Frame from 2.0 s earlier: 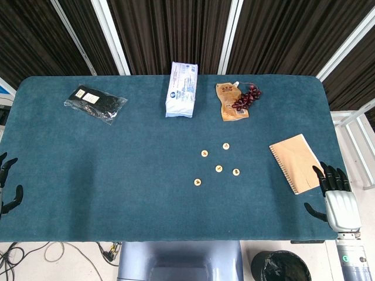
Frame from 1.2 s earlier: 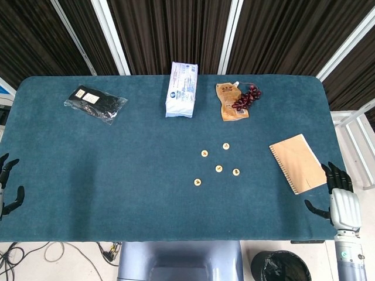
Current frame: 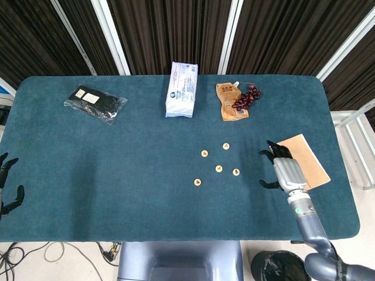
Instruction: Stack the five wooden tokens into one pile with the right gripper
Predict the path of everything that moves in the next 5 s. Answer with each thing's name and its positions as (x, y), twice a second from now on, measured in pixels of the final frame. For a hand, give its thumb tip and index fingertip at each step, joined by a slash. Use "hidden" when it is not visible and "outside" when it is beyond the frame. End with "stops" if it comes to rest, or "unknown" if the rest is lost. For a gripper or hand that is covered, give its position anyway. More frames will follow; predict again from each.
round wooden token: (236, 172) (236, 172) (236, 172) (236, 172) (236, 172) (235, 171) (233, 170) (224, 168) (218, 167) stops
right robot hand: (260, 181)/(260, 153) (246, 179)/(244, 159) (238, 176)/(237, 163) (236, 178)/(234, 167) (236, 176)/(236, 167) (235, 175)/(235, 167) (233, 174)/(233, 166) (225, 172)/(224, 164) (218, 171)/(217, 163) stops

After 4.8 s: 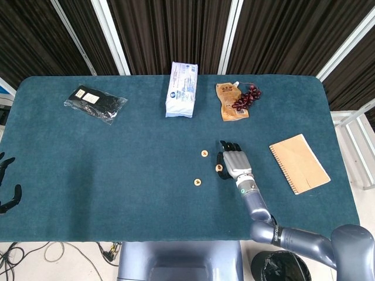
right robot hand: (220, 172)/(219, 163) (220, 172)/(219, 164) (220, 172)/(219, 163) (218, 170)/(216, 160) (216, 164)/(214, 151) (212, 157)/(210, 142) (206, 159)/(203, 144) (205, 159)/(204, 146) (206, 158)/(205, 148) stops

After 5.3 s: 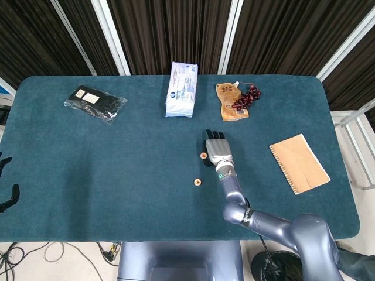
round wooden token: (203, 156) (208, 154) (220, 164) (222, 167) (221, 168) stops
right robot hand: (205, 159)/(204, 152) (209, 159)/(208, 150) (221, 168)/(220, 160) (223, 171)/(223, 163) (222, 172)/(221, 164) (221, 172)/(220, 164) (221, 172)/(219, 162) (223, 165)/(220, 152) (226, 151)/(224, 135) (228, 148)/(226, 133) (228, 150)/(227, 139)

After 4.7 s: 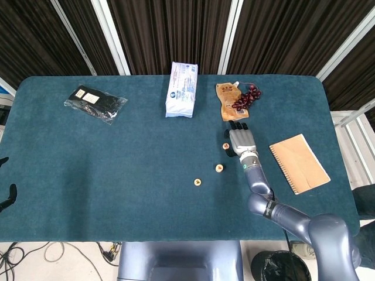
round wooden token: (226, 146) (226, 146) (226, 147) (226, 147) (225, 148) (224, 146) (219, 159) (217, 167) (219, 167) stops
right robot hand: (227, 150)/(226, 136) (228, 151)/(227, 141) (227, 151)/(227, 143) (226, 151)/(226, 143) (226, 151)/(225, 143) (224, 149)/(223, 142) (220, 163)/(217, 155) (218, 172)/(214, 163) (220, 172)/(217, 163) stops

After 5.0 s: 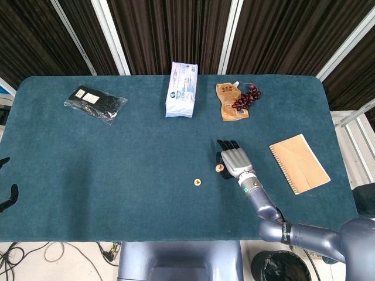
right robot hand: (221, 172)/(219, 163) (221, 171)/(219, 163) (221, 171)/(218, 163) (220, 170)/(216, 160) (214, 175)/(208, 159) (206, 181)/(198, 163) (201, 187)/(192, 169) (200, 188)/(194, 174) (200, 187)/(195, 177) stops

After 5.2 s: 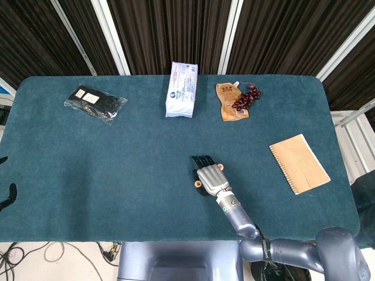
round wooden token: (198, 184) (203, 172) (217, 163) (220, 165) stops
right robot hand: (200, 187)/(196, 180) (204, 176)/(200, 167) (217, 167)/(214, 159) (220, 169)/(217, 161) (222, 170)/(220, 162) (221, 171)/(219, 163) (221, 171)/(219, 163) (221, 171)/(219, 163) (221, 171)/(218, 162) (226, 164)/(221, 142) (284, 184)/(285, 153)

